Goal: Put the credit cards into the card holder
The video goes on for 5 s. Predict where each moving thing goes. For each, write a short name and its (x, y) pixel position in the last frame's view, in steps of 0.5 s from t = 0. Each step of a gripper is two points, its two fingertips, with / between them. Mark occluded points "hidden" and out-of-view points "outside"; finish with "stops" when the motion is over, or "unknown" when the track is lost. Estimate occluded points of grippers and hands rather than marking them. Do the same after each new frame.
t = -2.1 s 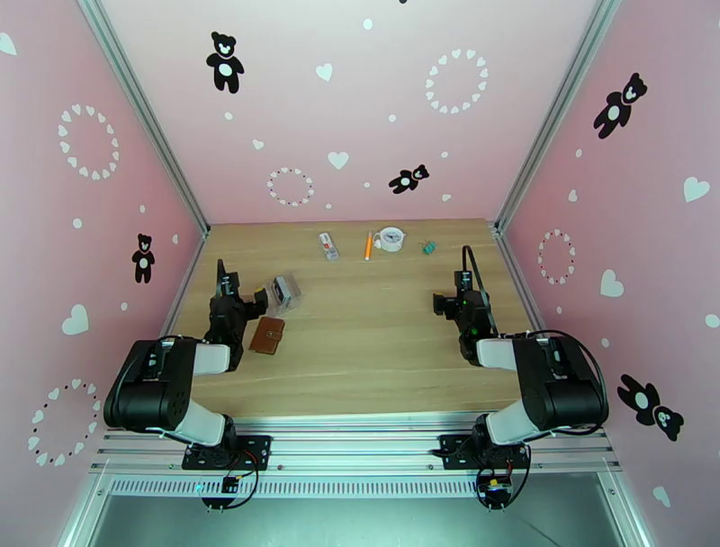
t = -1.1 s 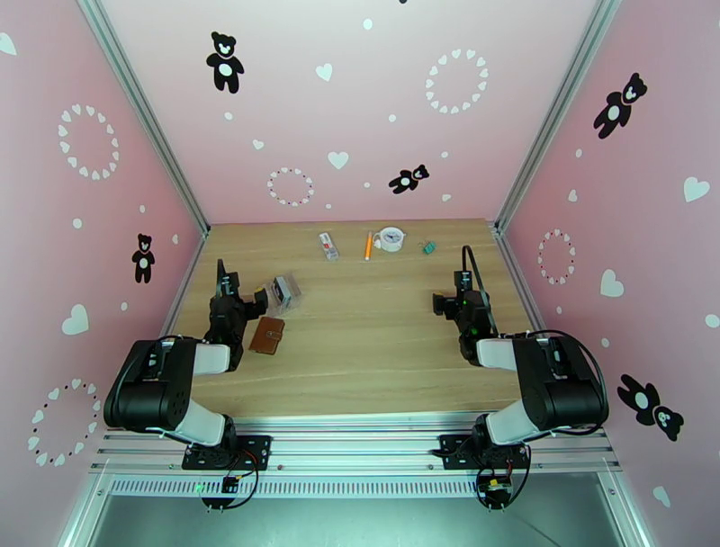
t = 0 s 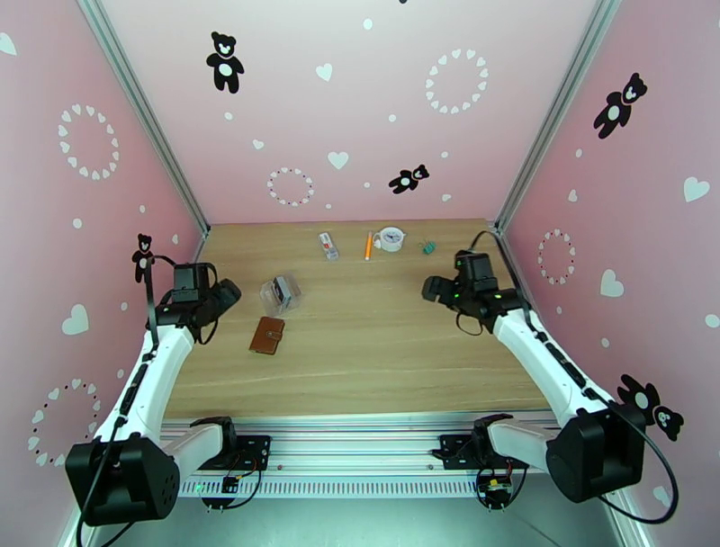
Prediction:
clear plastic card stand with cards: (280, 294) (280, 294) (280, 294) (280, 294) (290, 294) (339, 293) (388, 292) (435, 291) (449, 287) (448, 283) (447, 280)
left gripper: (206, 288)/(208, 290) (240, 329)/(223, 351) (262, 326)/(235, 351) (263, 327)/(236, 351) (264, 328)/(237, 351) (266, 329)/(241, 352) (269, 331)/(245, 353) (271, 332)/(248, 353) (272, 330)/(247, 353) (268, 326)/(244, 349) (260, 321)/(240, 342)
right gripper: (458, 273)/(461, 271) (360, 293)/(363, 284) (312, 282)/(312, 268) (302, 287)/(302, 273) (310, 288)/(309, 277) (358, 288)/(357, 279) (406, 287)/(406, 281) (452, 287)/(452, 283) (466, 284)/(466, 279) (467, 283)/(467, 275) (468, 286)/(468, 271)

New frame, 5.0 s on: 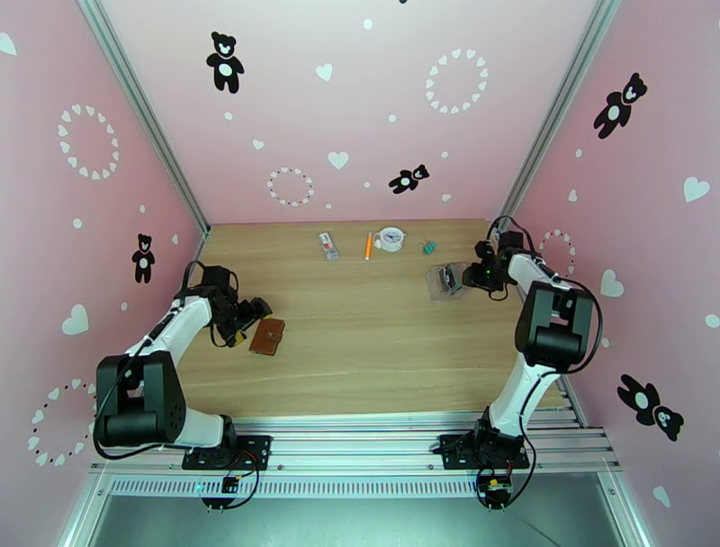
brown leather card holder: (267, 335) (268, 335) (273, 335) (333, 332) (344, 331) (342, 332) stops
left gripper: (260, 321)/(240, 342) (263, 322)/(243, 342) (277, 322)/(254, 342) (328, 327)/(305, 344) (330, 332)/(307, 348) (327, 334)/(309, 347) (326, 332)/(315, 341) (325, 332)/(321, 336) stops
right gripper: (468, 286)/(468, 271) (475, 298)/(476, 284) (462, 320)/(465, 308) (405, 332)/(408, 320) (367, 327)/(370, 316) (351, 325)/(357, 317) (343, 321)/(353, 315) (336, 327)/(348, 322) (334, 330)/(345, 325) (341, 328)/(347, 325) (350, 325)/(354, 323)

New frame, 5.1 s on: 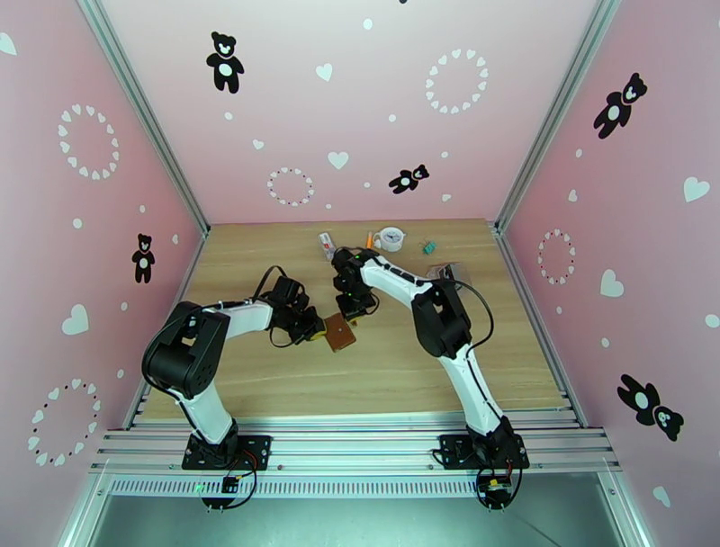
left gripper: (326, 332)/(323, 335) (311, 322)/(305, 328) (300, 316)/(290, 325) (300, 319)/(290, 327) (313, 322)/(307, 328) (327, 324)/(323, 328) (337, 325)/(333, 328) (346, 325)/(343, 328) (350, 324)/(347, 327) (343, 323)/(340, 326) (331, 326)/(328, 329)
right gripper: (352, 324)/(356, 323) (345, 312)/(348, 309) (331, 310)/(333, 306) (335, 314)/(338, 311) (339, 319)/(341, 316) (344, 320)/(345, 317) (350, 316)/(352, 313) (357, 311)/(359, 309) (361, 317)/(364, 315) (361, 333)/(364, 332) (364, 327)/(367, 326)

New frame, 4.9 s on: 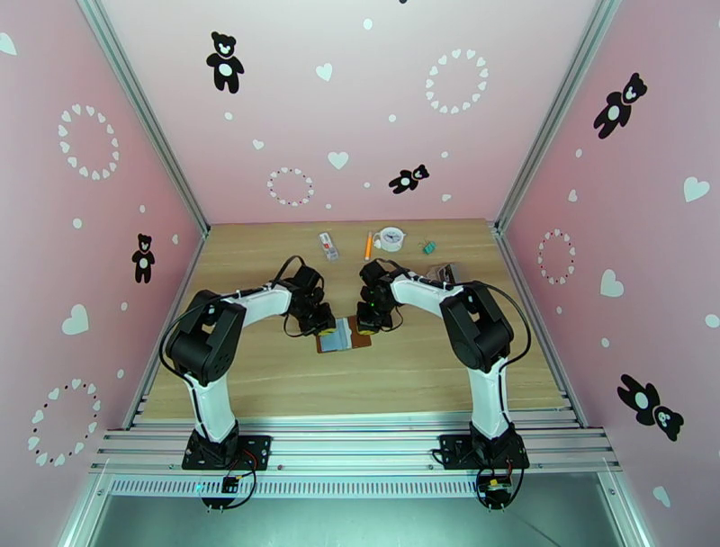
left gripper: (334, 330)/(331, 333) (320, 309)/(316, 312) (303, 288)/(300, 291) (285, 281)/(282, 285) (292, 313)/(288, 316) (292, 314)/(289, 317) (297, 313)/(294, 316) (304, 310)/(300, 313) stops
right gripper: (361, 333)/(364, 332) (374, 304)/(378, 302) (393, 277)/(396, 275) (431, 267)/(435, 265) (449, 283)/(456, 280) (450, 284)/(456, 281) (440, 271)/(444, 270) (424, 251)/(427, 250) (426, 236)/(430, 235) (434, 228)/(437, 227) (437, 219)/(441, 217)

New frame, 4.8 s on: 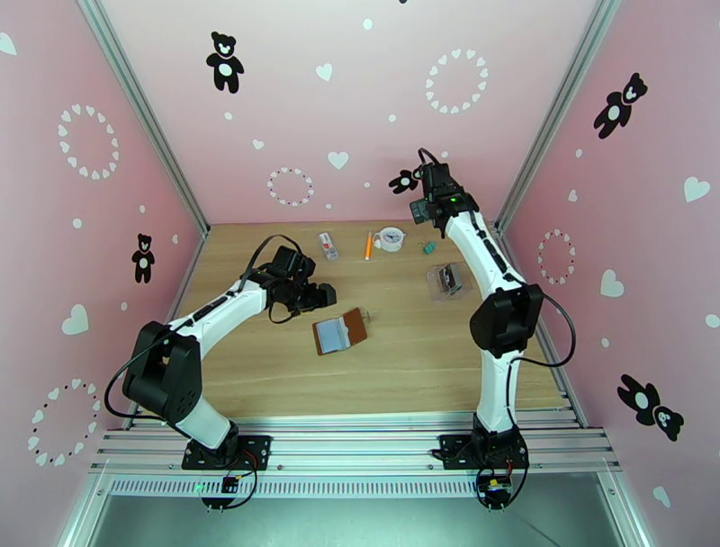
clear plastic card stand with cards: (448, 280) (448, 280) (448, 280) (448, 280) (448, 280) (448, 280) (446, 280) (439, 280) (431, 279) stops
right gripper: (435, 226)/(439, 225) (440, 207)/(443, 206) (450, 193)/(454, 192) (442, 211)/(445, 210) (430, 253)/(436, 252) (446, 280)/(454, 277) (451, 277)/(459, 275) (441, 277)/(449, 274) (431, 277)/(439, 274) (423, 278)/(431, 275) (425, 283)/(431, 280)

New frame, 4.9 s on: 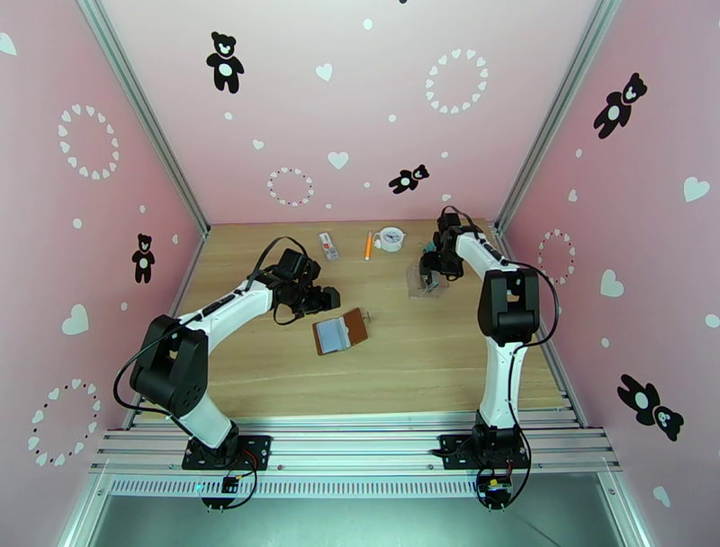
clear plastic card stand with cards: (426, 279) (431, 279) (438, 280) (438, 280) (438, 280) (438, 280) (438, 280) (440, 281) (444, 281) stops
right gripper: (424, 283)/(431, 280) (426, 283)/(433, 280) (433, 283)/(440, 280) (434, 280)/(441, 278) (434, 281)/(440, 279) (434, 284)/(440, 281) (435, 283)/(440, 281) (438, 281)/(442, 280) (441, 280)/(445, 279) stops

